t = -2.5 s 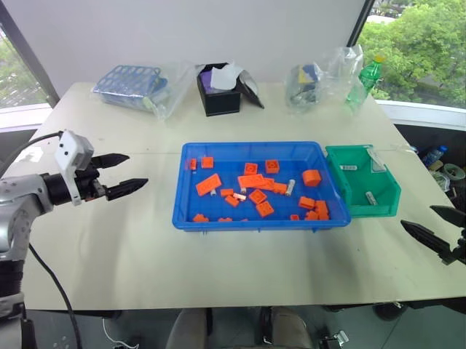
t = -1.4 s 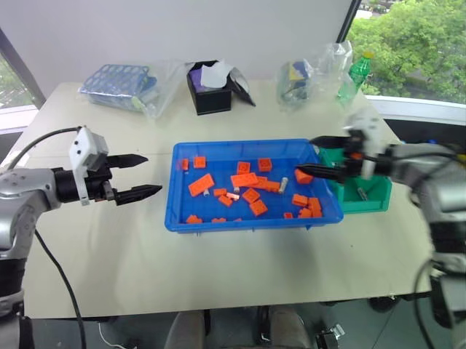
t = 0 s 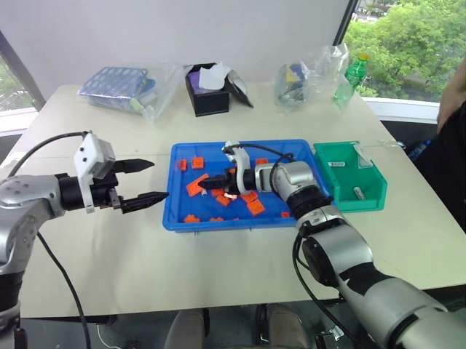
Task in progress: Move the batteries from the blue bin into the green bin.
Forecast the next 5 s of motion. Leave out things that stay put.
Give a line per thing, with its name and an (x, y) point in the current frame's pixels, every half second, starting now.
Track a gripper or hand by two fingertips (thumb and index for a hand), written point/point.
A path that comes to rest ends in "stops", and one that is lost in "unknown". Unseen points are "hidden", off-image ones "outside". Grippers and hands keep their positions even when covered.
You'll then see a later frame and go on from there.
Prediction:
grey battery: (202, 188) (202, 188) (201, 187) (202, 187) (199, 187) (196, 188) (195, 189) (195, 189) (194, 189) (193, 187) (217, 176)
long orange brick: (197, 185) (199, 193) (204, 204) (208, 210) (207, 211) stops
left gripper: (155, 164)/(170, 193) (158, 162)/(172, 192) (160, 160)/(173, 190) (162, 158)/(175, 188) (163, 156)/(175, 186) (164, 154)/(177, 183) (165, 155)/(178, 184) (167, 156)/(179, 184) (165, 156)/(178, 183) (167, 154)/(180, 183) (175, 156)/(187, 184)
right gripper: (198, 184)/(199, 182) (201, 184)/(206, 178) (202, 186)/(211, 177) (197, 192)/(210, 179) (194, 193)/(207, 182) (195, 191)/(200, 184) (195, 189)/(205, 179) (196, 187)/(210, 175) (191, 191)/(202, 180) (191, 189)/(198, 181) (215, 178)/(219, 172)
human hand: (438, 124)/(438, 134) (429, 132)/(431, 138) (427, 134)/(430, 141) (430, 138)/(432, 144) (417, 135)/(408, 139) outside outside outside outside outside (427, 153)/(426, 162)

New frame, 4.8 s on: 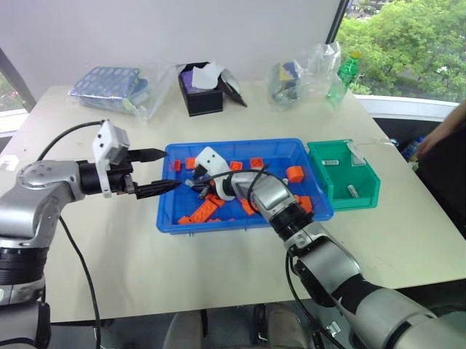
grey battery: (193, 185) (283, 177) (349, 178) hidden hidden hidden hidden hidden (340, 188) hidden hidden
grey battery: hidden hidden (239, 182) (241, 182) (242, 182) (255, 167) (267, 151) (295, 153) (335, 177) hidden hidden
left gripper: (168, 153)/(182, 182) (183, 156)/(195, 185) (193, 159)/(203, 188) (192, 163)/(202, 192) (189, 164)/(200, 193) (190, 161)/(201, 190) (191, 159)/(201, 188) (194, 157)/(204, 187) (198, 156)/(208, 186) (202, 156)/(211, 187) (204, 155)/(213, 186)
right gripper: (191, 188)/(195, 182) (279, 177)/(283, 172) (318, 170)/(329, 164) (265, 171)/(285, 162) (234, 191)/(250, 185) (248, 173)/(260, 168) (262, 155)/(270, 151) (292, 154)/(298, 150) (325, 167)/(339, 163) (289, 177)/(313, 173) (273, 189)/(294, 185)
human hand: (418, 151)/(418, 159) (425, 150)/(425, 159) (406, 137)/(412, 150) (380, 124)/(394, 141) (376, 125)/(395, 141) outside outside outside outside outside outside

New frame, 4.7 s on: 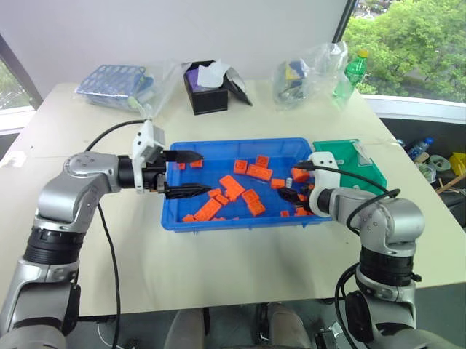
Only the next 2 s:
grey battery: (288, 185) (288, 186) (282, 186) (360, 150) (347, 177)
small orange brick: (277, 184) (277, 185) (265, 180) stops
left gripper: (204, 156)/(213, 188) (205, 154)/(213, 185) (205, 151)/(213, 182) (205, 152)/(213, 182) (196, 151)/(205, 180)
right gripper: (277, 190)/(299, 187) (271, 188)/(291, 183) (279, 189)/(286, 185) (360, 161)/(366, 157) (352, 184)/(376, 176)

